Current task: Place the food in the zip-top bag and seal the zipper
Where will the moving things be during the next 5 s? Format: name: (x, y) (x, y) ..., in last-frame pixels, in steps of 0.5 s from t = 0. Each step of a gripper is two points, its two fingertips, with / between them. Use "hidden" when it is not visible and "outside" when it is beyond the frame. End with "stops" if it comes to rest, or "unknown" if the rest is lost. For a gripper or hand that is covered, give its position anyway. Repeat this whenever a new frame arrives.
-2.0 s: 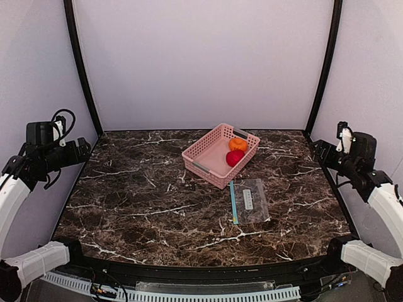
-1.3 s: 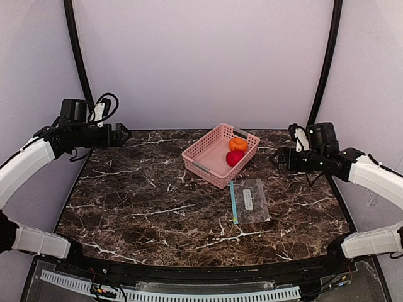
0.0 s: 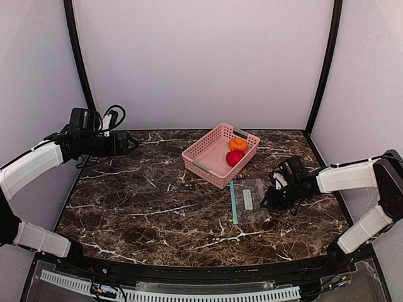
clear zip-top bag with blue zipper: (249, 201) (248, 201) (246, 218) (247, 232) (247, 232) (247, 232) (247, 232) (244, 229) (231, 220) (203, 205) (194, 214)
left gripper: (138, 143)/(138, 146) (139, 144)/(139, 147) (140, 145)/(140, 148) (140, 146)/(140, 149) (141, 147)/(141, 151) (142, 149)/(142, 152) (143, 150)/(143, 153) (144, 152)/(144, 155) (148, 159)/(150, 164) (163, 177)/(170, 196) (187, 189)/(185, 223)
right gripper: (263, 201)/(260, 206) (261, 204)/(260, 207) (259, 216)/(258, 219) (255, 228)/(254, 234) (239, 244)/(242, 251) (235, 251)/(239, 258) (233, 255)/(238, 262) (233, 256)/(236, 260) (228, 246)/(230, 248) (216, 224)/(218, 227) (216, 228)/(219, 231)

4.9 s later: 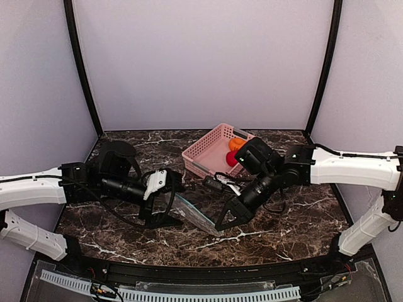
clear zip-top bag with blue zipper: (195, 213) (190, 218) (188, 220) (188, 216) (188, 212) (186, 213) (186, 213) (186, 213) (186, 213) (184, 214) (180, 218)
left gripper: (185, 189)/(183, 223) (192, 194)/(187, 219) (190, 200)/(187, 212) (184, 200)/(183, 207) (180, 199)/(180, 202) (180, 199)/(181, 203) (180, 199)/(181, 203) (180, 199)/(181, 203) (180, 200)/(181, 203) (181, 192)/(182, 205) (191, 194)/(191, 210)
right gripper: (215, 227)/(218, 230) (218, 231)/(220, 233) (218, 226)/(220, 229) (221, 211)/(222, 215) (223, 197)/(224, 204) (221, 203)/(221, 210) (218, 203)/(219, 209) (218, 204)/(219, 208) (217, 202)/(219, 206) (213, 204)/(213, 208) (208, 208)/(209, 212)

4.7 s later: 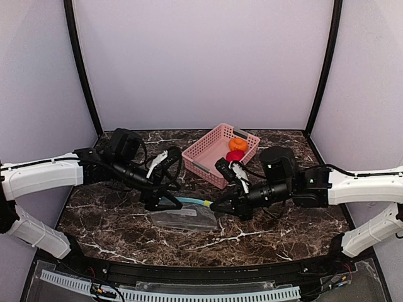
clear zip-top bag with blue zipper: (183, 214) (178, 220) (175, 223) (174, 223) (173, 222) (173, 222) (175, 220) (177, 221) (181, 220) (186, 218) (190, 215)
left gripper: (181, 187)/(183, 206) (195, 197)/(195, 212) (203, 203)/(201, 214) (203, 207)/(202, 212) (203, 208)/(202, 211) (203, 207)/(203, 210) (205, 204)/(205, 208) stops
right gripper: (210, 205)/(211, 209) (207, 210)/(207, 213) (205, 212)/(205, 215) (204, 212)/(204, 215) (204, 211)/(204, 214) (204, 210)/(205, 213) (206, 207)/(207, 210) (209, 205)/(210, 208) (212, 201)/(213, 205) (215, 198)/(216, 201) (219, 195)/(220, 198)

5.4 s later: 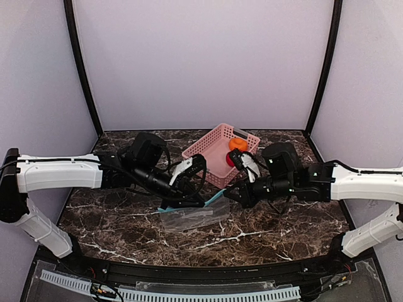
clear zip-top bag with blue zipper: (195, 213) (200, 211) (207, 208) (214, 205) (218, 203) (220, 199) (220, 194) (211, 193) (204, 196) (201, 210) (201, 209)
left gripper: (205, 202)/(204, 206) (205, 202)/(204, 206) (204, 204)/(203, 207) (203, 204)/(203, 208) (203, 205)/(202, 209) (199, 200)/(200, 210) (194, 193)/(198, 212) (187, 161)/(193, 181) (190, 168)/(199, 181) (198, 188)/(200, 194) (199, 193)/(201, 198)
right gripper: (224, 191)/(224, 194) (229, 188)/(230, 191) (235, 185)/(236, 188) (241, 182)/(241, 186) (245, 181)/(245, 185) (248, 178)/(248, 181) (251, 174)/(251, 177) (244, 178)/(244, 180) (237, 184)/(238, 187) (232, 193)/(232, 196) (231, 192)/(231, 195)

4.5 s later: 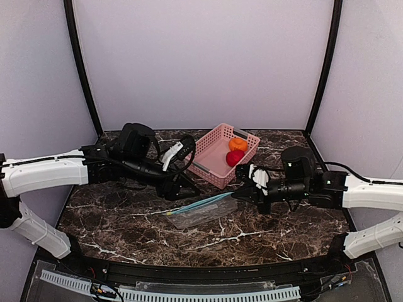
left gripper: (198, 187)/(200, 193) (199, 193)/(201, 198) (200, 198)/(201, 202) (202, 196)/(202, 201) (202, 195)/(202, 199) (202, 196)/(201, 200) (203, 196)/(202, 200) (205, 195)/(204, 199) stops

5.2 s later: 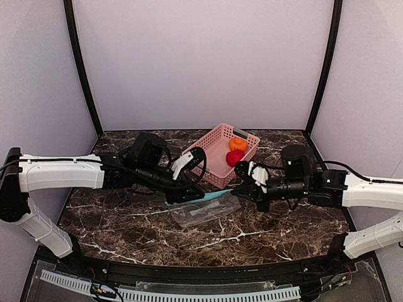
clear zip-top bag with blue zipper: (203, 208) (199, 204) (188, 185) (186, 179) (187, 183) (185, 183) (183, 184) (185, 185) (190, 187) (202, 190) (203, 190)
left gripper: (204, 193)/(203, 197) (197, 191)/(196, 194) (186, 177)/(186, 180) (183, 173)/(183, 176) (185, 175)/(184, 179) (186, 177)/(185, 180) (186, 177)/(185, 180) (185, 176)/(184, 180) (179, 177)/(178, 183) (190, 179)/(189, 184) (201, 186)/(200, 190)
right gripper: (231, 191)/(231, 194) (229, 186)/(231, 190) (214, 177)/(216, 183) (203, 170)/(204, 175) (192, 167)/(193, 172) (190, 170)/(190, 175) (190, 174)/(191, 179) (192, 179)/(194, 183) (202, 182)/(203, 186) stops

